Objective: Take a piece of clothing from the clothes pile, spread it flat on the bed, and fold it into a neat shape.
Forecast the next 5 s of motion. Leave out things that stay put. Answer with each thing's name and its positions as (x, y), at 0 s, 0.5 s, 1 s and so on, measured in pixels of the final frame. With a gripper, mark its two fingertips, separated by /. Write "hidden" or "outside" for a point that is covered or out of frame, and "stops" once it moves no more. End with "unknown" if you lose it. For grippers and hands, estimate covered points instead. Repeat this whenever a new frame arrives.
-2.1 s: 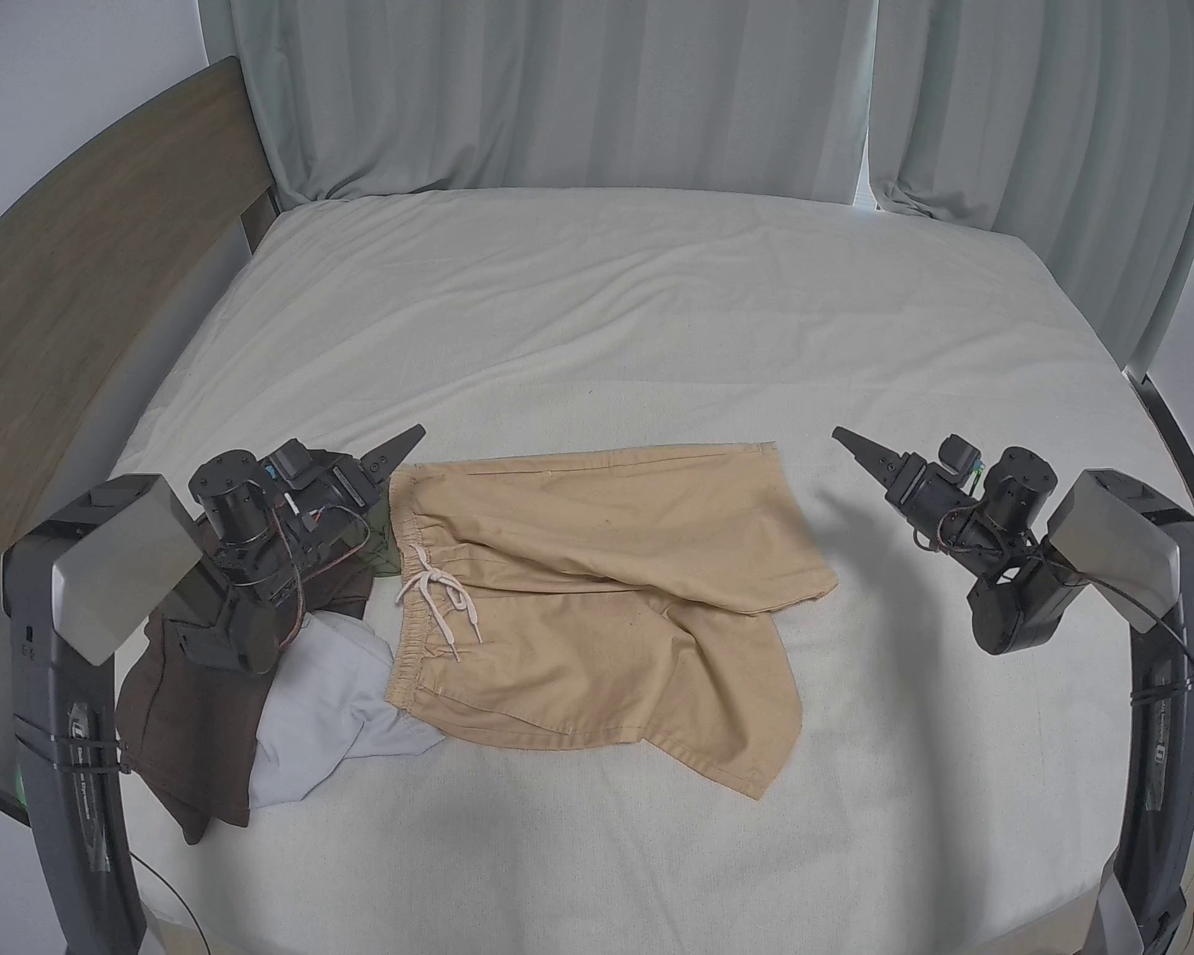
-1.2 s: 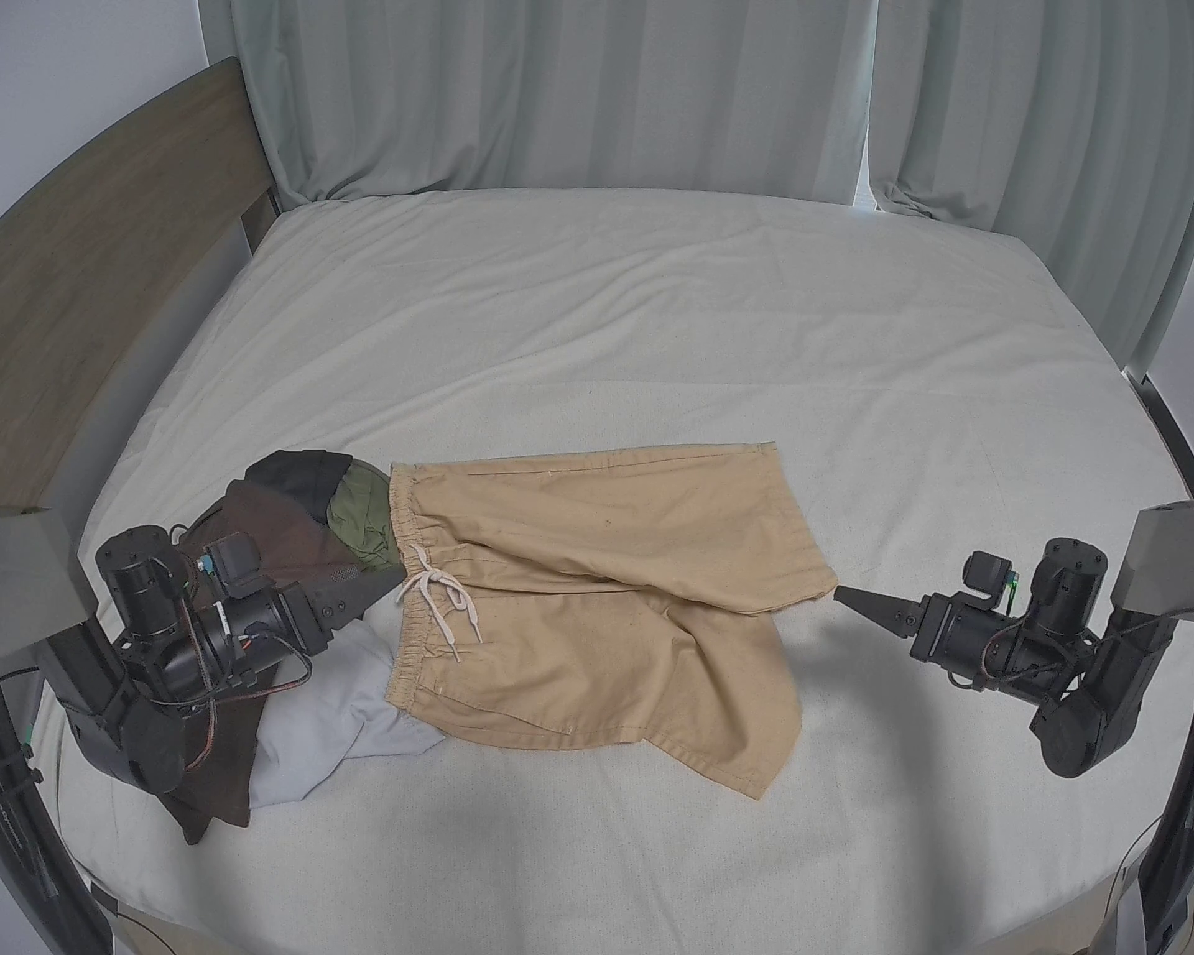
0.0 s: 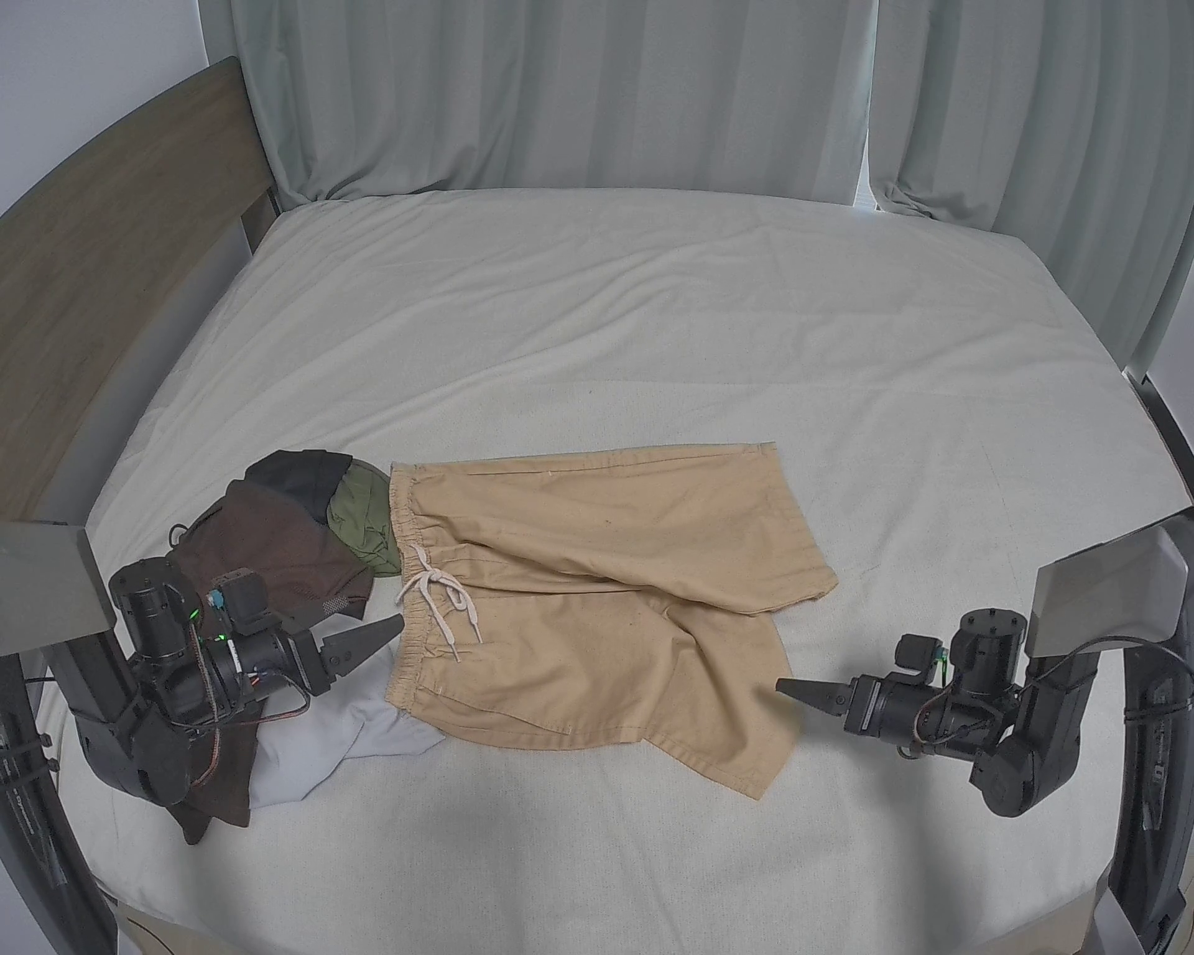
robot's right gripper: (784, 676)/(826, 685) (750, 720)/(794, 727) (735, 702)/(777, 714) (762, 623)/(800, 640) (765, 637)/(806, 647) (762, 735)/(804, 723) (769, 747)/(771, 746) (750, 789)/(752, 788) (746, 731)/(786, 728) (757, 675)/(795, 685) (772, 605)/(802, 624)

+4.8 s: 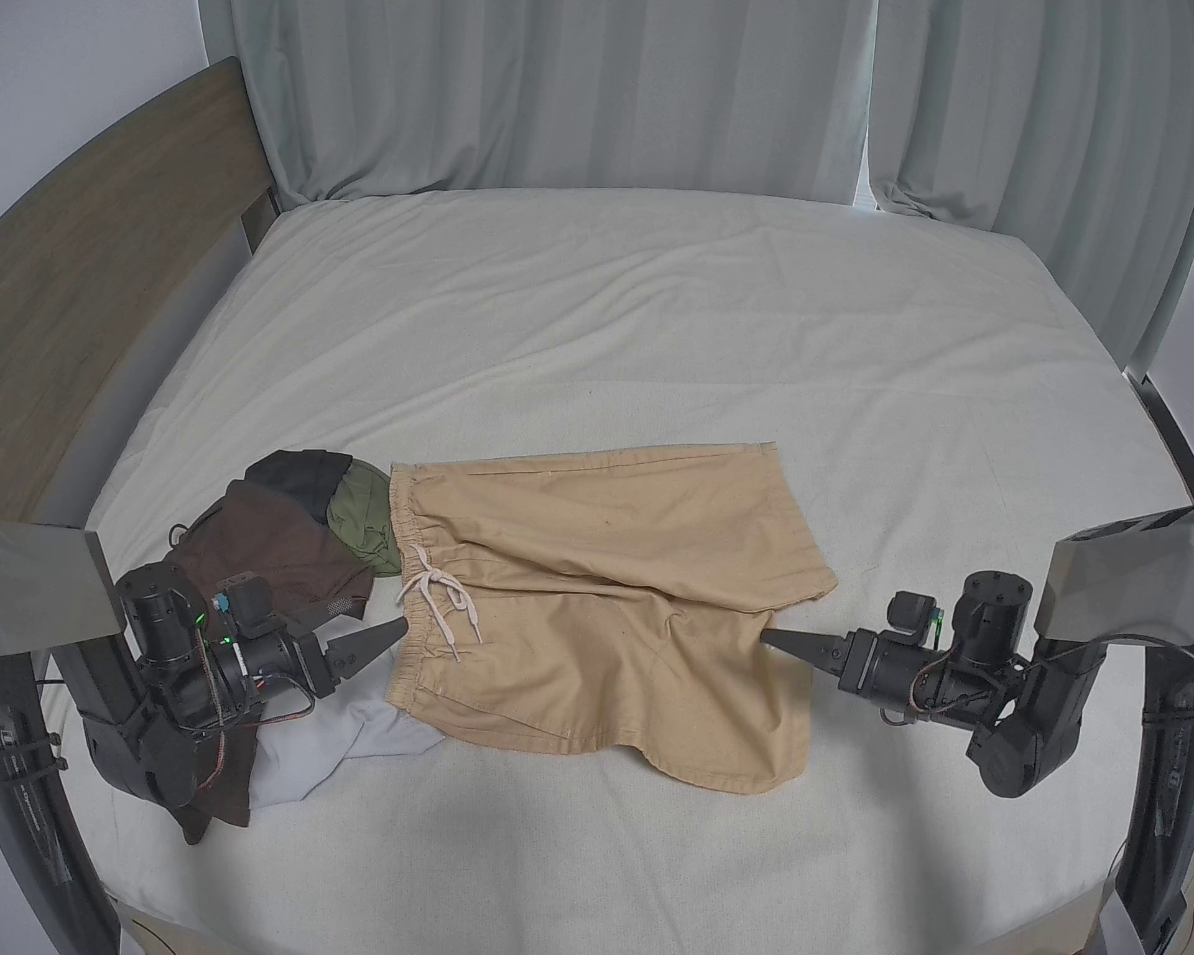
robot's right gripper: (766, 631)/(799, 647) (767, 629)/(800, 643) (705, 657)/(742, 661) (627, 685)/(669, 681) (647, 692)/(693, 692) (739, 671)/(783, 691) (745, 667)/(785, 706) (737, 658)/(768, 693) (749, 676)/(751, 679) (792, 648)/(795, 651) (826, 607)/(829, 609)

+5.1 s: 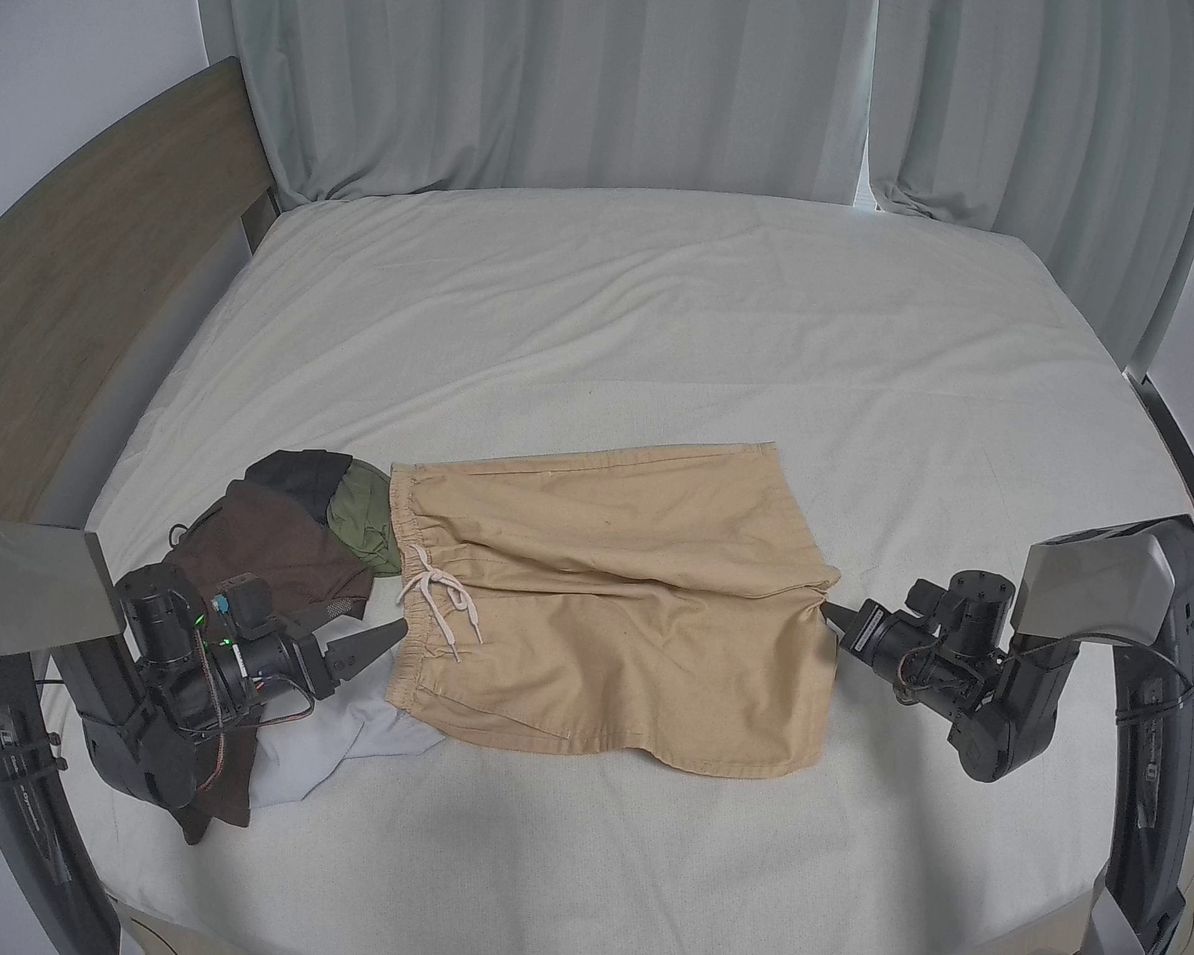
robot's left gripper: (349, 601)/(401, 624) (349, 603)/(401, 625) (348, 617)/(399, 638) (354, 654)/(403, 670) (371, 688)/(420, 698) (393, 689)/(444, 687) (402, 684)/(440, 683) (420, 685)/(424, 685) stops
robot's right gripper: (827, 602)/(830, 604) (825, 574)/(857, 591) (800, 572)/(849, 591) (779, 574)/(830, 589) (779, 573)/(830, 588) (778, 573)/(830, 588) (778, 575)/(829, 589) (781, 595)/(832, 609) (781, 691)/(834, 695) (785, 720)/(836, 724) (779, 749)/(832, 749)

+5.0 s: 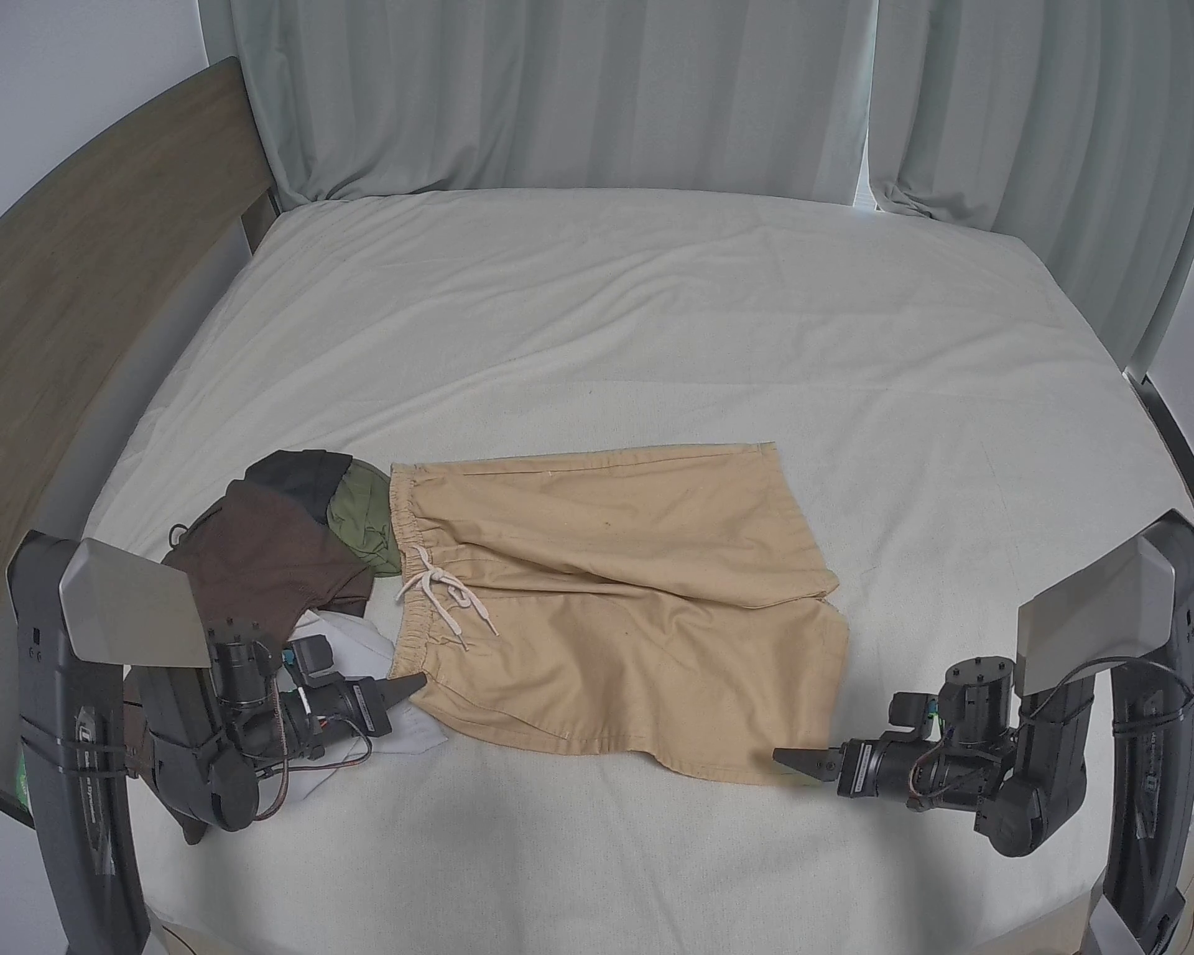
tan drawstring shorts: (619, 608) (619, 608) (619, 608) (616, 627) (614, 645) (614, 657) stops
robot's left gripper: (418, 676)/(422, 676) (417, 675)/(421, 675) (415, 674)/(419, 674) (397, 721)/(401, 722) (382, 777)/(386, 778) (380, 792)/(384, 793) (376, 804)/(380, 806) (378, 811)/(382, 812) (353, 802)/(405, 820) (353, 803)/(404, 820) (381, 804)/(385, 805)
robot's right gripper: (779, 749)/(832, 749) (767, 766)/(818, 764) (797, 767)/(800, 767) (832, 764)/(834, 764) (842, 792)/(845, 791) (847, 806)/(850, 805) (848, 802)/(851, 801) (848, 801)/(851, 801) (827, 802)/(878, 791) stops

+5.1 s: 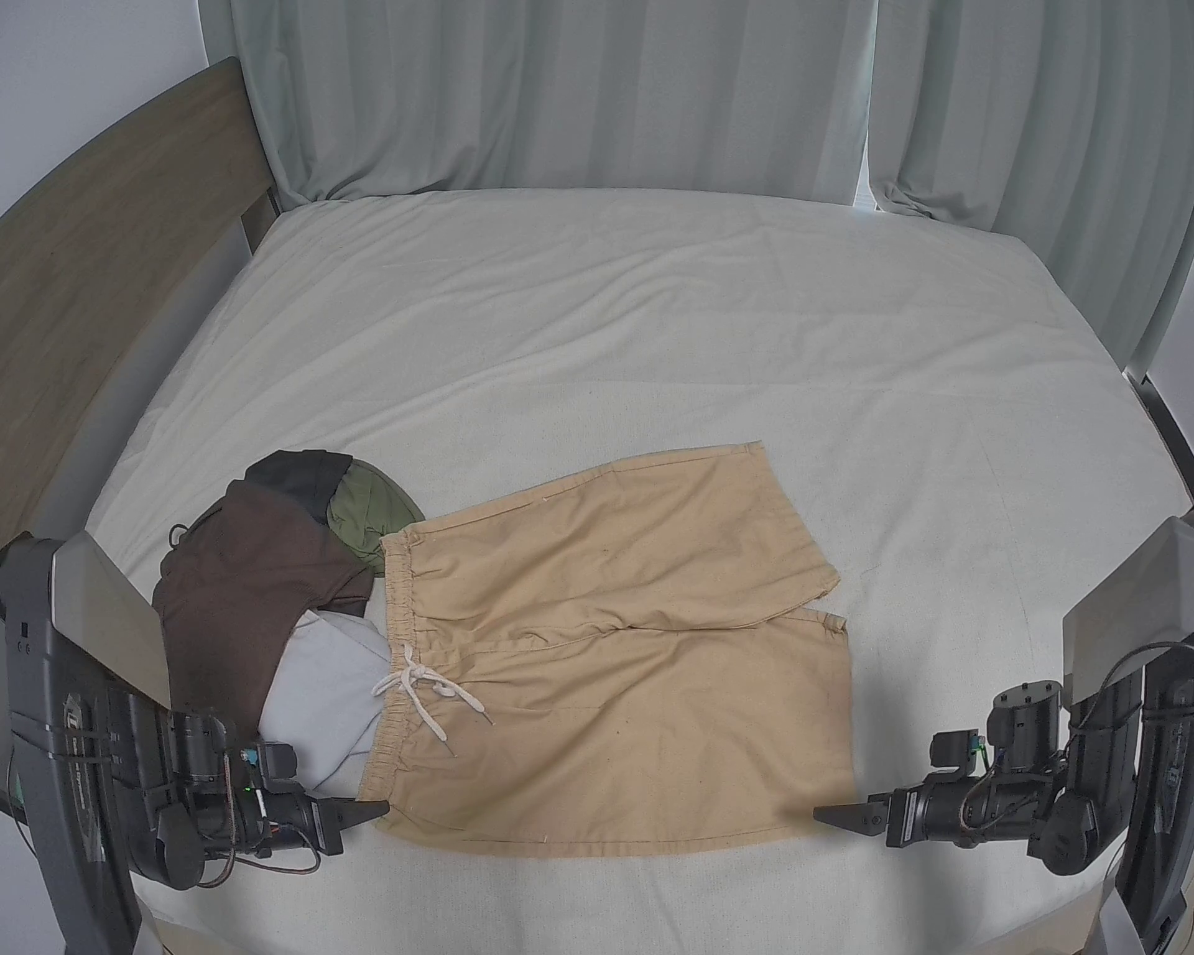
tan drawstring shorts: (614, 666) (614, 666) (614, 666) (614, 666) (614, 666) (614, 666) (614, 662) (614, 655) (613, 639) (612, 624) (613, 608)
robot's left gripper: (381, 804)/(385, 806) (381, 805)/(385, 806) (381, 803)/(385, 804) (381, 800)/(385, 801) (382, 801)/(386, 802) (382, 801)/(386, 802) (383, 790)/(387, 791) (379, 766)/(382, 767) (373, 701)/(376, 702) (368, 672)/(371, 673) (361, 643)/(365, 643)
robot's right gripper: (819, 807)/(873, 794) (807, 827)/(859, 813) (834, 821)/(836, 821) (838, 815)/(841, 814) (812, 821)/(866, 807) (837, 813)/(840, 812) (841, 809)/(844, 808) (849, 769)/(852, 768) (859, 736)/(862, 735) (849, 693)/(851, 692) (861, 646)/(863, 645)

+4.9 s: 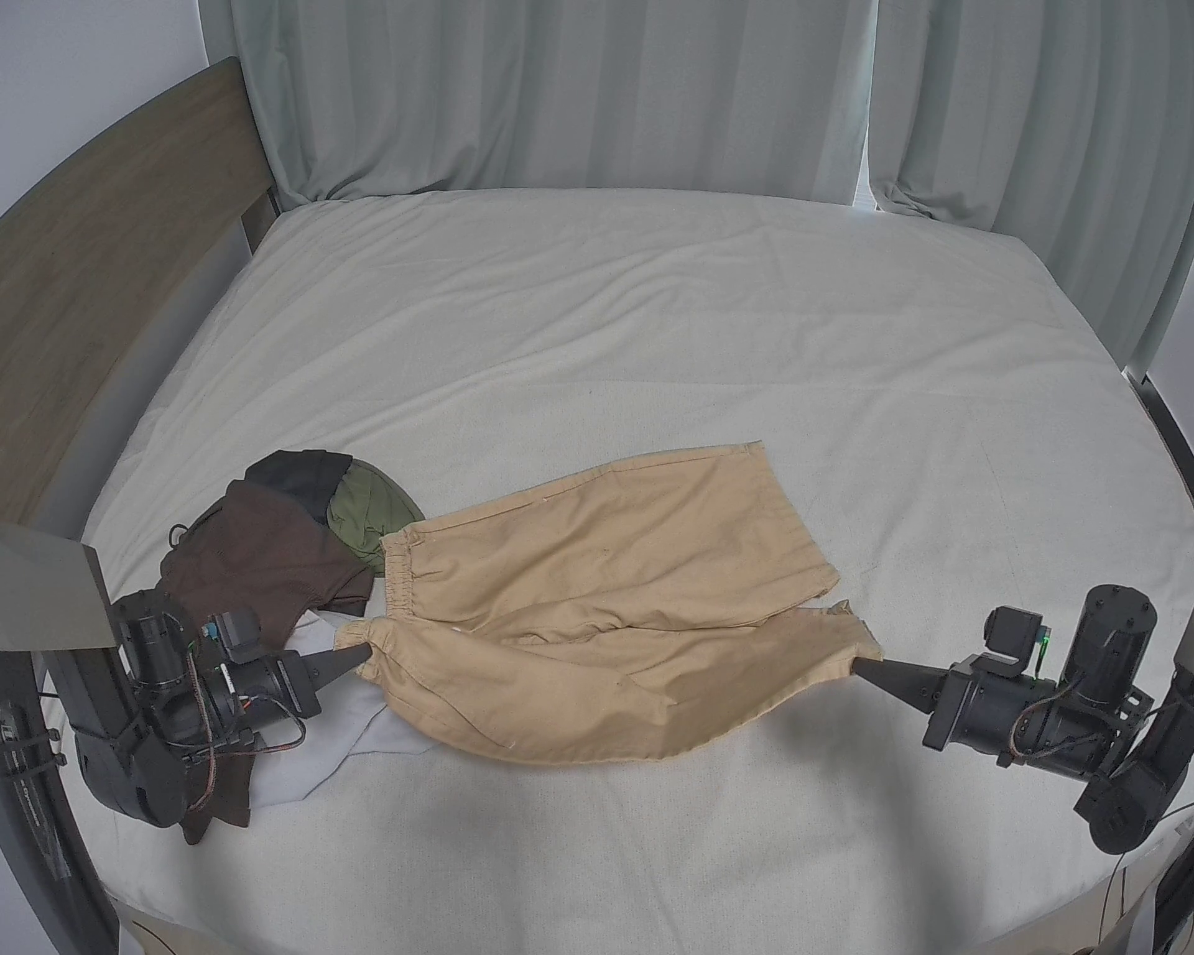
tan drawstring shorts: (612, 612) (616, 595) (620, 580) (624, 571) (627, 562) (627, 555) (627, 552) (625, 549) (622, 547) (617, 548) (611, 552)
robot's left gripper: (362, 648)/(365, 648) (361, 633)/(364, 633) (359, 624)/(363, 623) (364, 618)/(367, 617) (364, 614)/(367, 613) (365, 598)/(368, 596) (374, 565)/(377, 563) (381, 546)/(384, 543) (379, 546)/(382, 544) (373, 547)/(376, 544) (359, 544)/(394, 512)
robot's right gripper: (858, 660)/(861, 659) (860, 594)/(862, 593) (856, 521)/(858, 521) (845, 473)/(847, 473) (836, 440)/(839, 441) (825, 412)/(827, 414) (822, 406)/(824, 407) (812, 395)/(815, 397) (807, 391)/(809, 392) (811, 400)/(813, 401) (782, 384)/(824, 406)

